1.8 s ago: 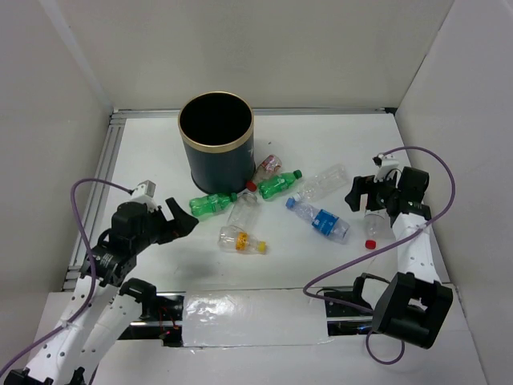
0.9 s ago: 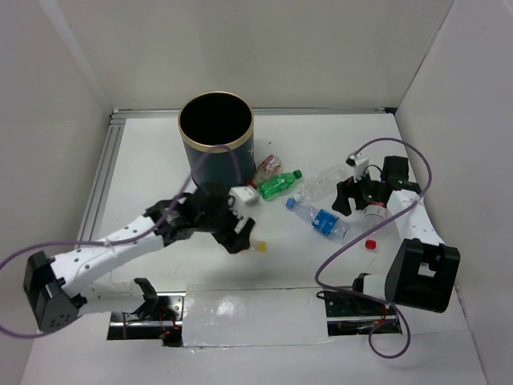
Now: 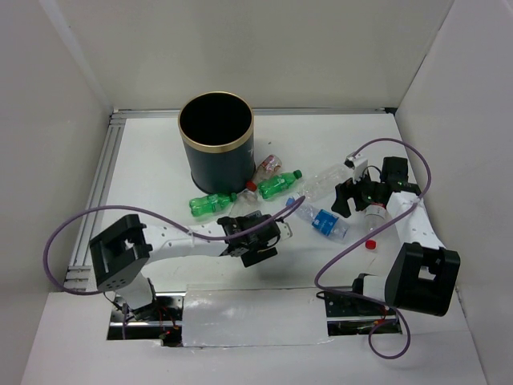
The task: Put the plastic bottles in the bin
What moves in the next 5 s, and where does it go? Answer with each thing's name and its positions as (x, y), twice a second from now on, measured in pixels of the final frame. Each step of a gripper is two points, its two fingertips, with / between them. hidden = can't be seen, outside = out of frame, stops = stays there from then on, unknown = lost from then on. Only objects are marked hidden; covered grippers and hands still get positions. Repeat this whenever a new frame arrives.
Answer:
blue-labelled bottle: (319, 220) (319, 220) (319, 220) (319, 220) (313, 203) (304, 180) (252, 139) (206, 123) hidden hidden (236, 135)
robot's left gripper: (241, 229)/(250, 254) (241, 238)/(248, 255) (252, 134)/(273, 147) (202, 100)/(229, 99) (210, 124)/(241, 129) (231, 208)/(252, 226) (231, 220)/(255, 233) (229, 223)/(253, 234) (239, 215)/(261, 228) (233, 205)/(253, 220) (241, 209)/(259, 222)
robot's right gripper: (332, 208)/(349, 195) (334, 207)/(344, 198) (325, 216)/(339, 199) (313, 222)/(328, 204) (313, 232)/(328, 214) (310, 208)/(312, 203) (254, 106)/(256, 99) (217, 122)/(227, 101) (281, 129)/(294, 109) (307, 165)/(321, 150) (323, 182)/(331, 173)

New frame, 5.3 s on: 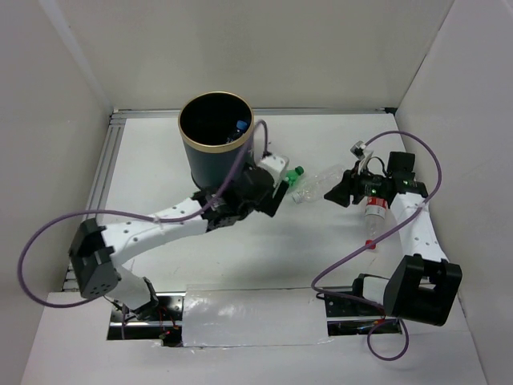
clear plastic bottle: hidden (230, 103) hidden hidden (207, 143) (207, 143) (207, 143) hidden hidden hidden hidden
clear white-capped bottle: (321, 184) (321, 184) (321, 184) (318, 182) (315, 181) (271, 148) (228, 115) (209, 121) (205, 136) stops
green bottle: hidden (212, 205) (212, 205) (212, 205) (212, 205) (212, 205) (212, 205) (214, 202) (218, 202) (220, 205) (228, 208)
robot's left gripper: (255, 185)/(277, 198) (218, 124)/(243, 121) (205, 121)/(234, 116) (173, 190)/(201, 182) (179, 233)/(202, 219) (187, 234)/(202, 210) (192, 223)/(196, 196) (199, 224)/(203, 199) (203, 220)/(204, 195) (207, 214)/(208, 195) (209, 209)/(219, 192)
robot's right gripper: (325, 195)/(333, 188) (324, 192)/(339, 192) (325, 187)/(341, 197) (313, 170)/(330, 185) (316, 170)/(321, 174) (273, 100)/(281, 93) (206, 103)/(212, 91) (204, 107)/(218, 90) (272, 128)/(286, 114) (293, 171)/(307, 157) (304, 171)/(314, 166)

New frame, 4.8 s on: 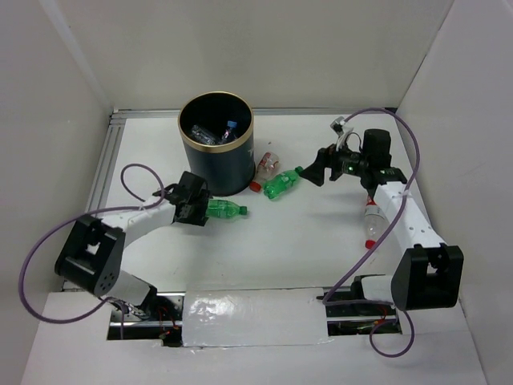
green bottle: (222, 209) (227, 182) (220, 126) (221, 124) (232, 132) stops
green bottle: (282, 183) (282, 183) (282, 183) (281, 183) (283, 182) (280, 117) (246, 90) (200, 134) stops
robot's left gripper: (207, 217)/(210, 198) (205, 167)/(219, 155) (195, 104)/(212, 90) (182, 102)/(208, 86) (207, 183)/(235, 179) (231, 247)/(260, 250) (240, 264)/(268, 271) (248, 246)/(275, 253) (273, 171)/(297, 179) (262, 169)/(282, 180) (255, 167)/(273, 179)
robot's right gripper: (301, 173)/(316, 162) (298, 176)/(312, 177) (291, 182)/(304, 192) (274, 176)/(288, 187) (281, 172)/(292, 181) (294, 133)/(305, 136) (217, 91)/(227, 79) (266, 81)/(272, 77) (340, 158)/(356, 159) (348, 177)/(364, 176) (348, 186)/(363, 186)

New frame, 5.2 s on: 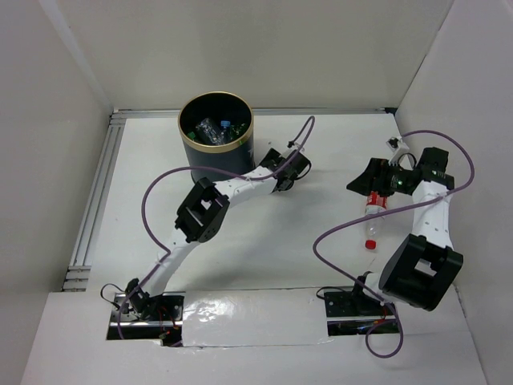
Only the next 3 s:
small red-capped bottle: hidden (283, 189) (280, 115) (248, 117) (235, 136) stops
large red-labelled bottle: (374, 215) (374, 215) (374, 215) (374, 215) (374, 211) (354, 176) (272, 81)
robot's left gripper: (258, 169)/(271, 178) (275, 180)/(286, 189) (271, 117)/(290, 121) (200, 103)/(220, 100) (203, 119)/(233, 118) (212, 223)/(239, 227) (206, 256)/(232, 253)
robot's right gripper: (348, 186)/(364, 186) (351, 186)/(367, 185) (372, 188)/(397, 189) (373, 199)/(401, 201) (369, 213)/(394, 215) (359, 181)/(368, 178) (246, 94)/(251, 79)

